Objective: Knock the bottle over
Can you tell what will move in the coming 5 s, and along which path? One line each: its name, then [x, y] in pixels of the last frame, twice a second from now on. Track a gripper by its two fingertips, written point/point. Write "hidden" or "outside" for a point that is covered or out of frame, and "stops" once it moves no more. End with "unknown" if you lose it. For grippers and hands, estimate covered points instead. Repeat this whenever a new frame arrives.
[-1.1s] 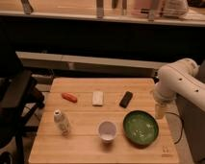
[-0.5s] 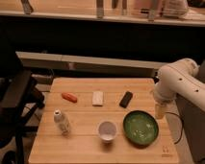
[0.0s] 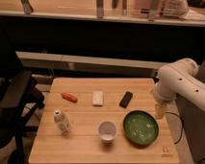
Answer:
robot's right gripper: [159, 118]/[153, 95] [159, 118]/[153, 95] [156, 118]/[149, 95] [147, 117]/[139, 94] [140, 117]/[131, 95] [134, 118]/[123, 95] [123, 119]/[111, 97] [118, 119]/[104, 98] [111, 120]/[97, 99] [105, 120]/[90, 101] [102, 121]/[86, 102]

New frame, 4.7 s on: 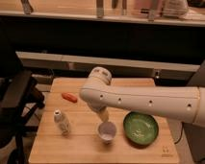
clear plastic bottle: [62, 123] [62, 123] [62, 123] [62, 123] [62, 123] [62, 123] [62, 123] [62, 123] [62, 123] [60, 123] [54, 124]
robot's right gripper: [105, 120]/[89, 101] [101, 121]/[85, 102] [98, 122]/[82, 103] [96, 123]/[79, 105] [94, 124]/[77, 106] [91, 123]/[74, 106] [86, 119]/[74, 107] [78, 112]/[76, 110] [70, 114]/[68, 113] [66, 116]/[64, 115] [58, 119]/[57, 118]

